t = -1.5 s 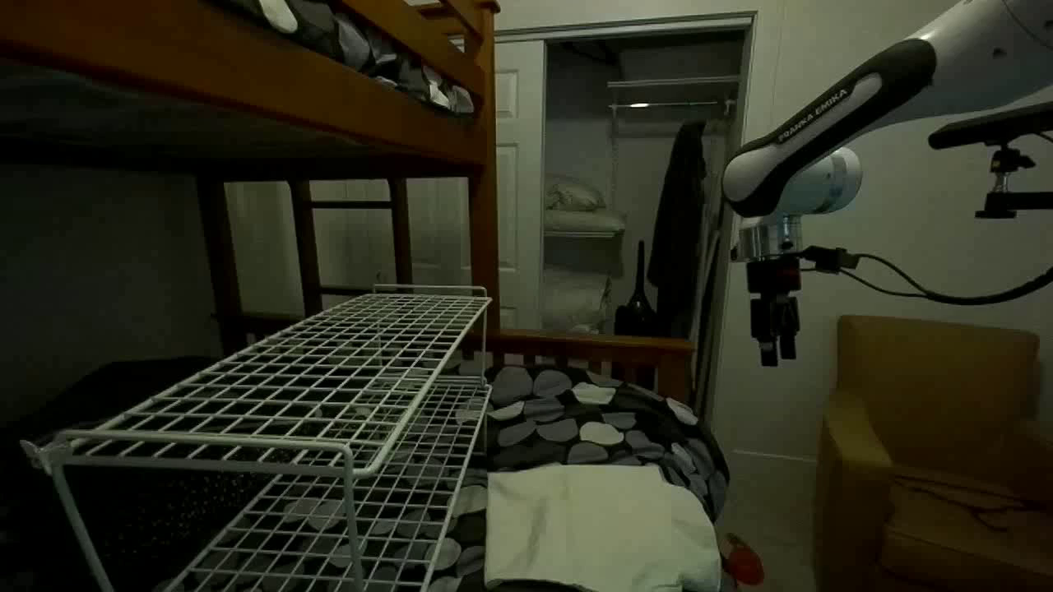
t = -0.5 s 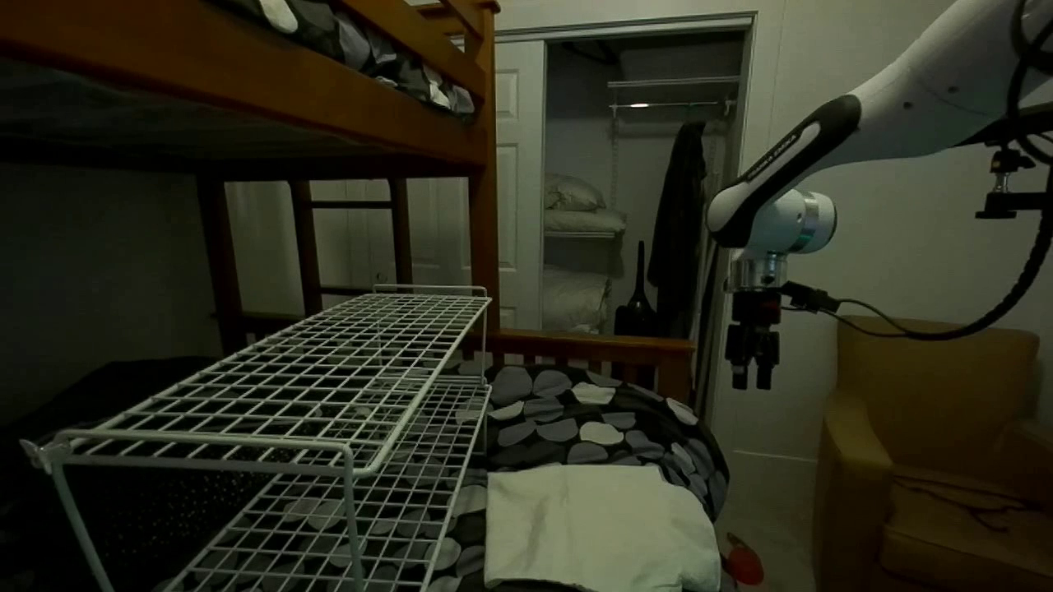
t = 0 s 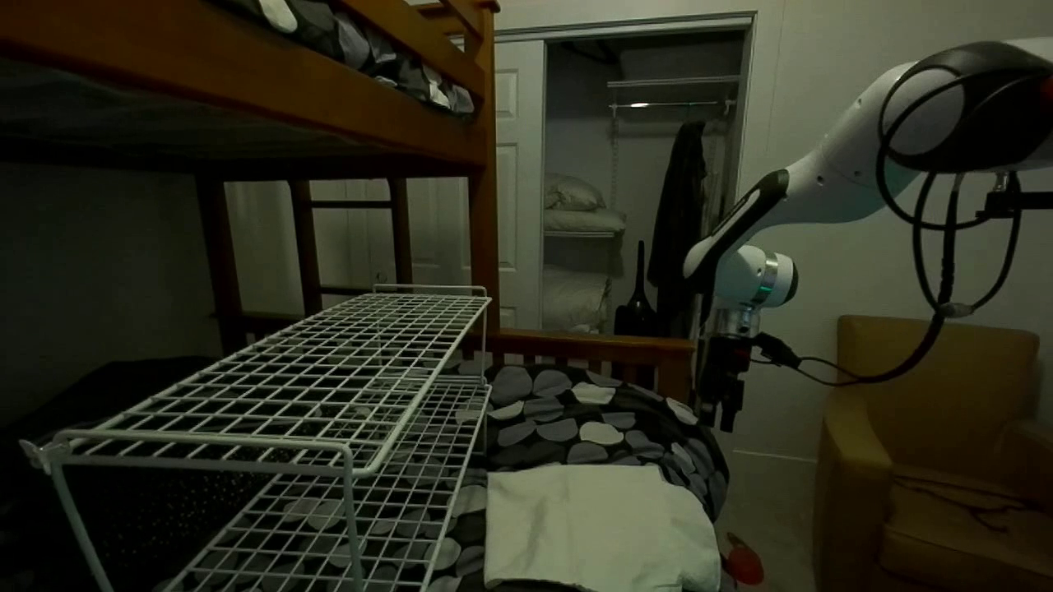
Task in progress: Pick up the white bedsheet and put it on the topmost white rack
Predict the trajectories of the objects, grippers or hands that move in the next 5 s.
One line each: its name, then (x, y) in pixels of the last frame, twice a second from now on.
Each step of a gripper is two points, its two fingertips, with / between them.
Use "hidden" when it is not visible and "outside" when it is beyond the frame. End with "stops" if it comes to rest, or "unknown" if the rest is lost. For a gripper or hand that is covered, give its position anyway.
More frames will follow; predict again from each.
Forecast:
gripper: (728, 431)/(711, 427) (719, 435)/(703, 431) (710, 452)/(694, 445) (687, 467)/(675, 462) (665, 470)/(654, 466) (655, 481)/(645, 477) (654, 487)/(645, 477) (652, 502)/(643, 488) (645, 502)/(639, 493) (620, 483)/(620, 483) (608, 457)/(607, 457)

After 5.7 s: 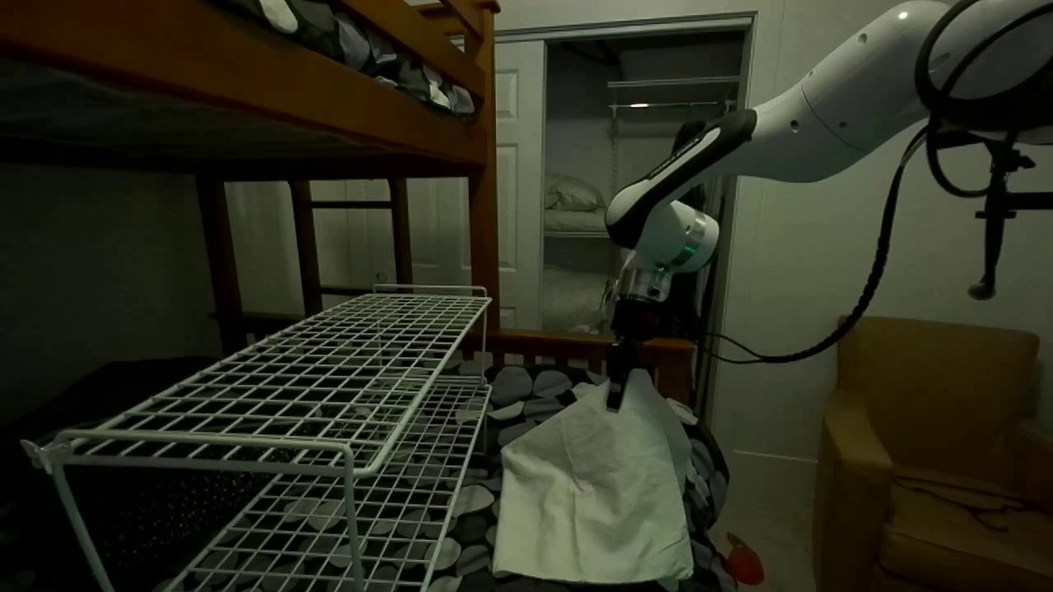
white bedsheet: (597, 487) (587, 474) (566, 451) (570, 427) (569, 390) (567, 349) (565, 308) (547, 296) (531, 288) (512, 268) (477, 270)
gripper: (616, 410)/(615, 410) (605, 402)/(604, 401) (559, 364)/(558, 364) (557, 340)/(556, 340) (541, 321)/(540, 321) (533, 279)/(532, 279) (541, 239)/(540, 240) (530, 231)/(529, 232) (503, 205)/(503, 205) (478, 181)/(477, 181) (429, 201)/(429, 202)

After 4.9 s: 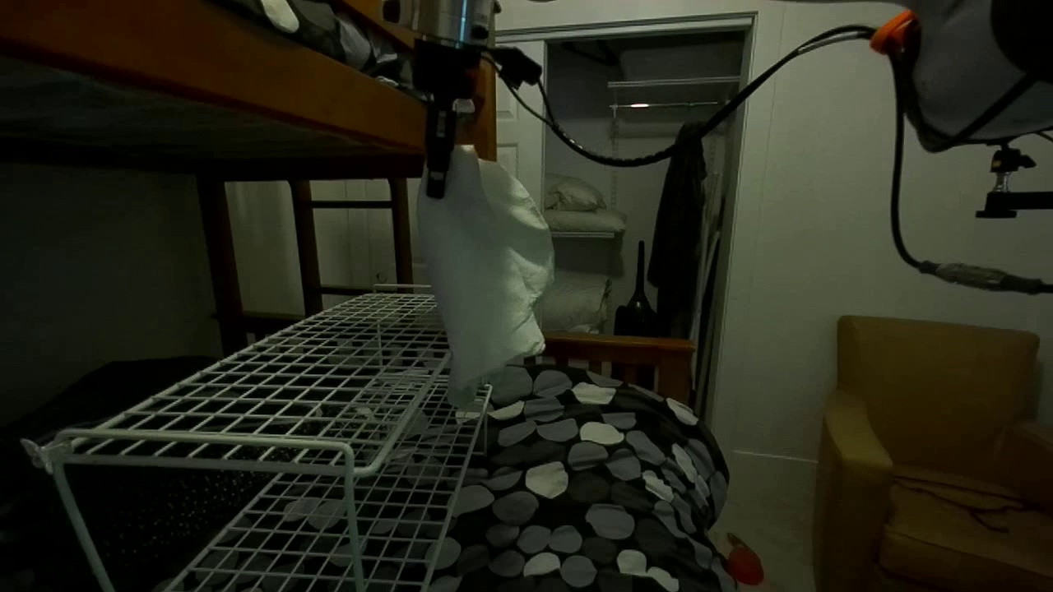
white bedsheet: (484, 268) (434, 279) (391, 293) (369, 310) (363, 315) (359, 320) (344, 326) (329, 329) stops
gripper: (437, 194)/(437, 195) (366, 226)/(366, 227) (302, 252)/(303, 253) (272, 269)/(273, 270) (263, 281)/(264, 282) (258, 292)/(260, 293) (244, 274)/(269, 291) (221, 215)/(272, 251) (245, 155)/(299, 190) (290, 96)/(318, 118) (362, 67)/(373, 73)

